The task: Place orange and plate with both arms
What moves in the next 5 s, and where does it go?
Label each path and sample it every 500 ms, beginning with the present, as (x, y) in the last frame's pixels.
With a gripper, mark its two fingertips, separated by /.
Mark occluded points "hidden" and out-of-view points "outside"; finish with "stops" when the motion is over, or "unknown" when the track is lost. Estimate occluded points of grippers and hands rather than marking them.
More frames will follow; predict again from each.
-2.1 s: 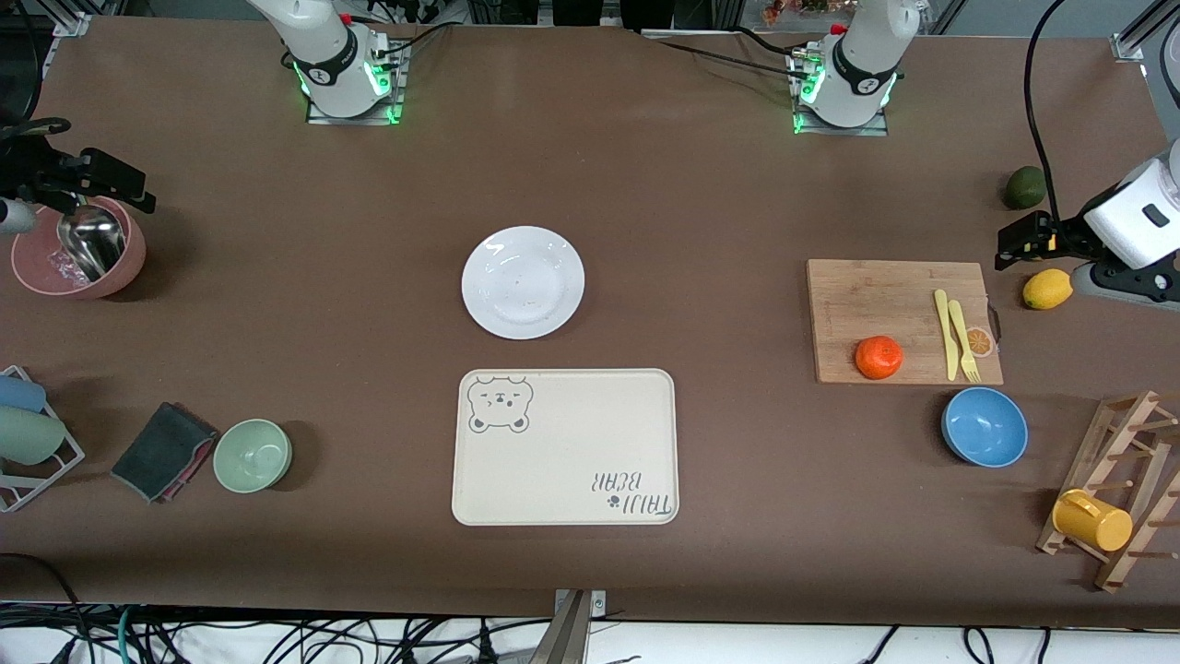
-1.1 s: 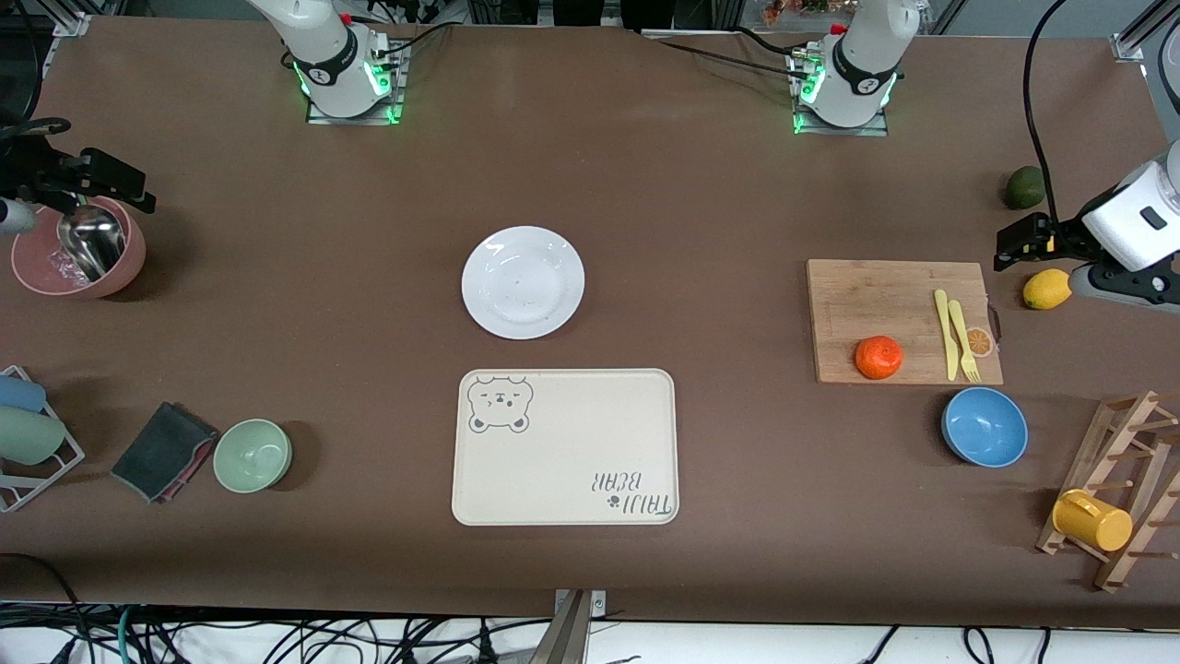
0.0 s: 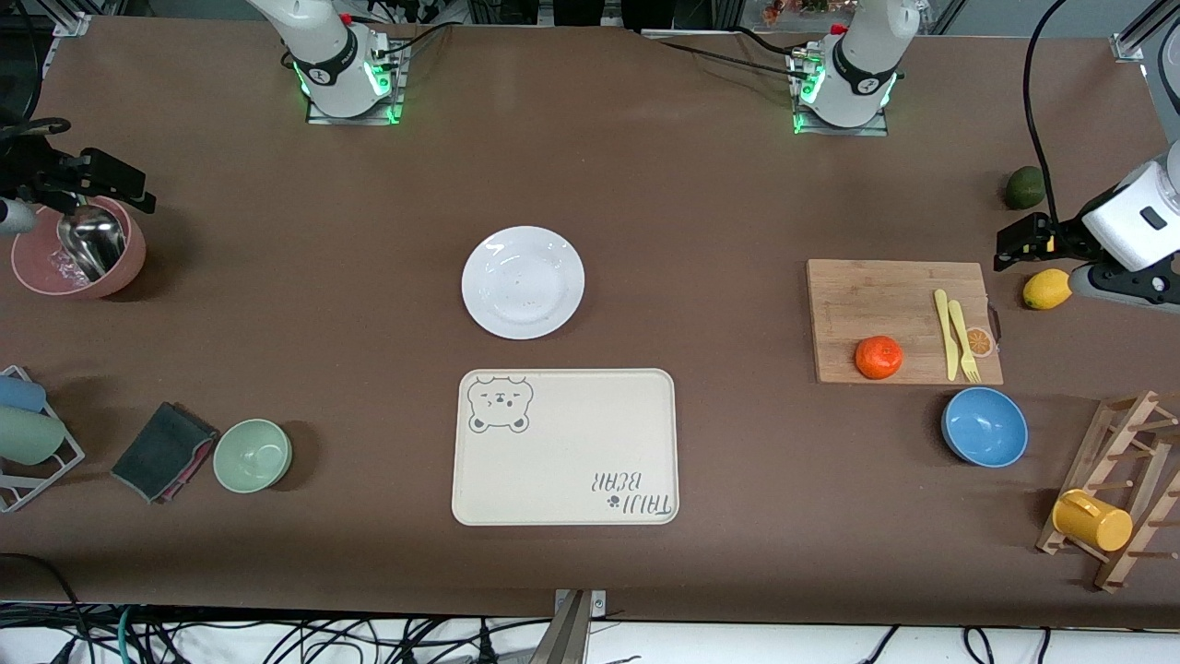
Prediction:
orange: (879, 358) (879, 358) (879, 358) (879, 358) (879, 358) (879, 358) (876, 358) (836, 354) (795, 351) hidden hidden
robot's left gripper: (999, 263)/(1070, 277) (999, 264)/(1070, 277) (999, 264)/(1070, 278) (947, 300)/(1006, 312) (884, 332)/(937, 341) (866, 345)/(916, 351) (855, 358)/(903, 363) (855, 359)/(891, 361) (795, 363)/(832, 361) (620, 322)/(657, 316) (520, 276)/(555, 269)

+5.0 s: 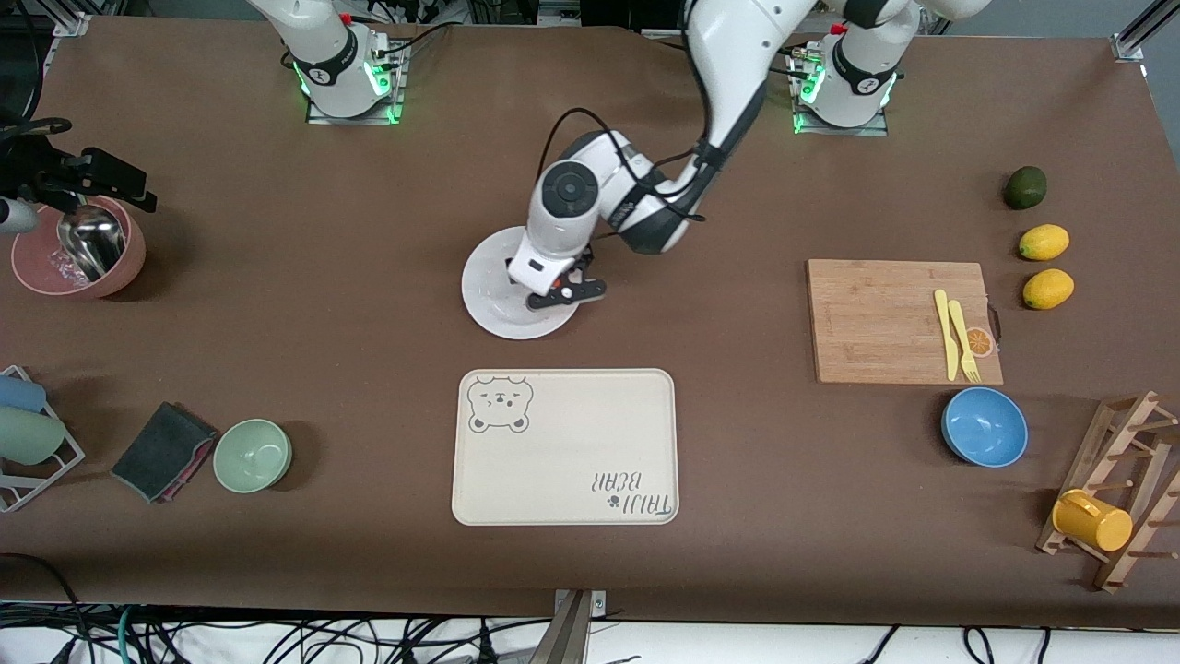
robot's left gripper: (525, 278)/(560, 271) (511, 285)/(548, 276) (529, 298)/(577, 285) (615, 318)/(668, 303) (764, 346)/(821, 338) (917, 356)/(975, 357) (976, 348)/(1040, 349) (1030, 321)/(1101, 320) (1039, 271)/(1111, 272) (1012, 246)/(1084, 250) (1012, 248)/(1083, 251)
robot's right gripper: (79, 208)/(151, 205) (80, 207)/(151, 204) (80, 207)/(152, 204) (80, 207)/(151, 204) (81, 207)/(152, 204) (76, 207)/(148, 205) (86, 188)/(156, 186) (118, 202)/(188, 196) (206, 241)/(268, 230) (270, 278)/(321, 268) (348, 295)/(384, 283)

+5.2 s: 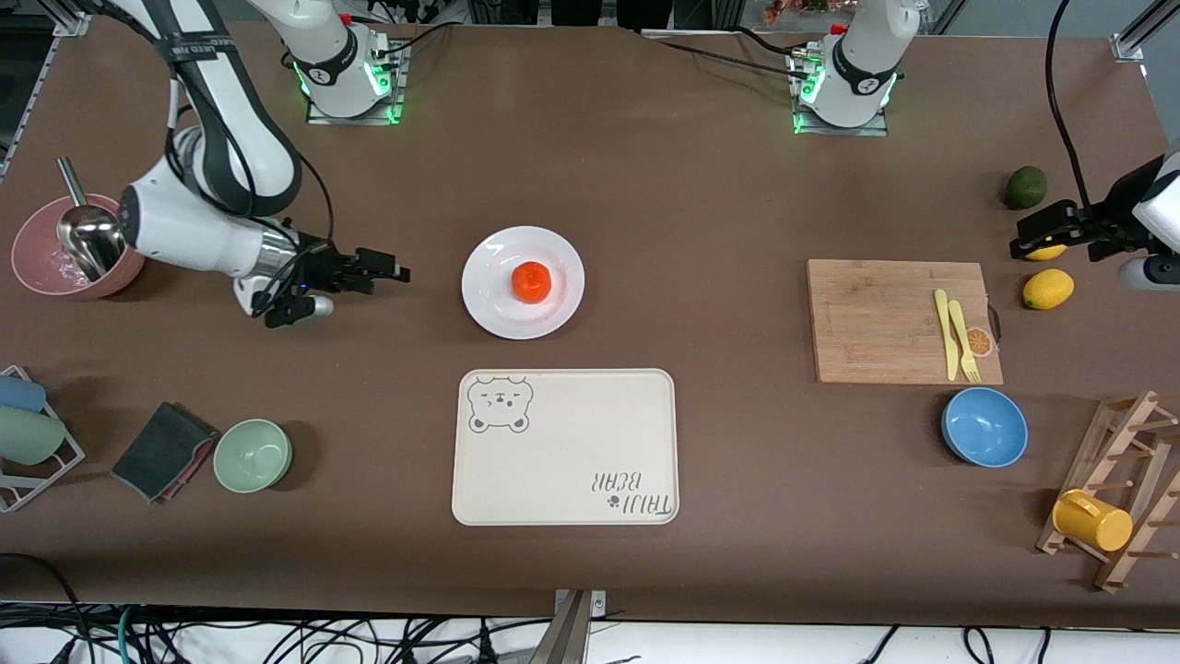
orange: (531, 282) (531, 282) (531, 282) (531, 282) (531, 282) (533, 282) (532, 281) (531, 279) (532, 304) (534, 329) (535, 354)
white plate: (524, 282) (524, 282) (524, 282) (524, 282) (524, 282) (525, 282) (525, 281) (524, 281) (525, 305) (526, 330) (528, 355)
robot's right gripper: (374, 289)/(408, 277) (421, 290)/(447, 275) (450, 292)/(475, 275) (460, 291)/(483, 276) (471, 290)/(490, 277) (479, 287)/(489, 280) (482, 285)/(488, 281) (484, 284)/(486, 282) (483, 286)/(485, 284) (481, 312)/(483, 312) (487, 355)/(489, 354)

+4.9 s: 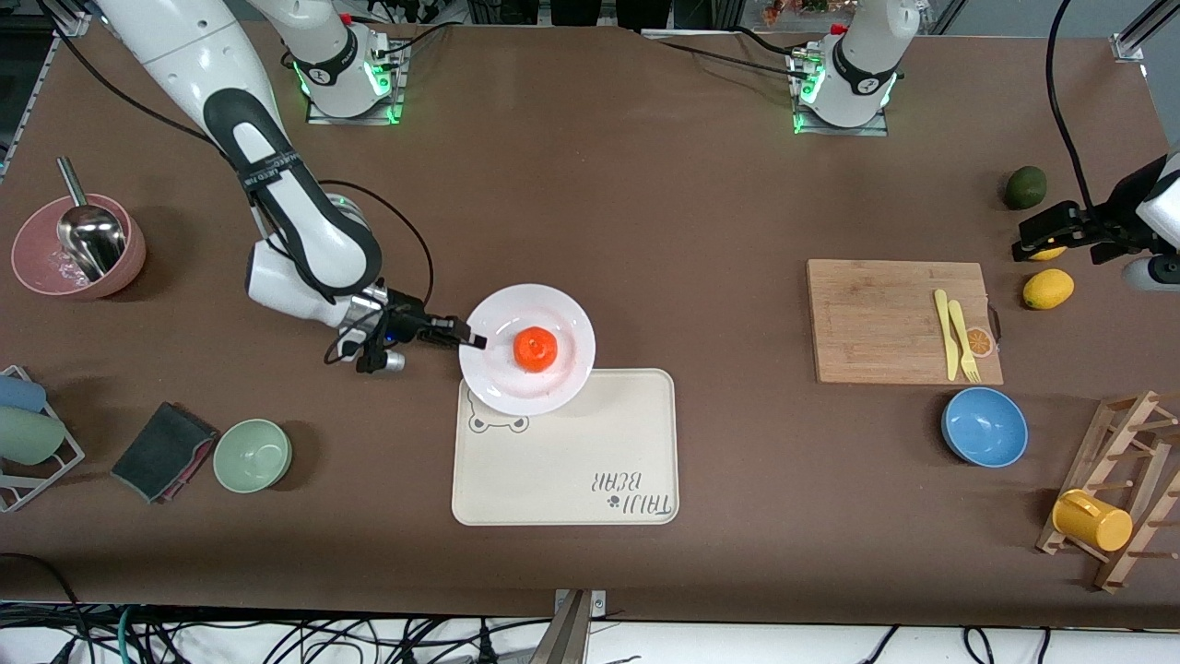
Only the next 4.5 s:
orange: (535, 349) (538, 375) (542, 401) (546, 426) stops
white plate: (527, 349) (530, 376) (534, 403) (537, 430) stops
robot's right gripper: (484, 343)/(486, 343) (493, 391)/(495, 391) (491, 415)/(493, 416) (486, 421)/(495, 422) (457, 420)/(483, 420) (358, 381)/(392, 372) (239, 302)/(294, 290) (126, 250)/(191, 245) (120, 233)/(188, 229) (113, 231)/(183, 227)

